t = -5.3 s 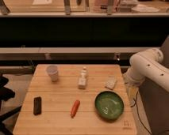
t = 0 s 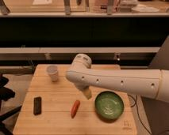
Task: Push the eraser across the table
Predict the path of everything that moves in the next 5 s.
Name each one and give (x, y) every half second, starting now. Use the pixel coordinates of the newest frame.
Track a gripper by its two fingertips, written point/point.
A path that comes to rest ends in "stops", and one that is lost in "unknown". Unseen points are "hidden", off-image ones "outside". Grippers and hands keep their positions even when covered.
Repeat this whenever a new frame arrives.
robot's right gripper: (87, 98)/(75, 82) (79, 99)/(66, 84) (74, 100)/(61, 86) (70, 101)/(56, 88) (65, 103)/(51, 90) (63, 105)/(49, 93) (63, 105)/(49, 93) (62, 106)/(48, 94) (61, 106)/(47, 94) (59, 105)/(48, 95) (56, 102)/(50, 98)

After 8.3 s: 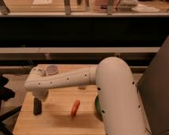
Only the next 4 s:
black rectangular eraser: (38, 106) (38, 106) (38, 106) (38, 106) (38, 106) (38, 106) (36, 106) (32, 107) (29, 107)
robot's right gripper: (44, 101)/(42, 100) (43, 101)/(41, 100) (43, 101)/(40, 100) (42, 102)/(41, 101) (42, 103)/(41, 103) (44, 105)/(43, 104) (42, 105)/(41, 105) (38, 105)/(37, 105) (33, 106)/(32, 106)

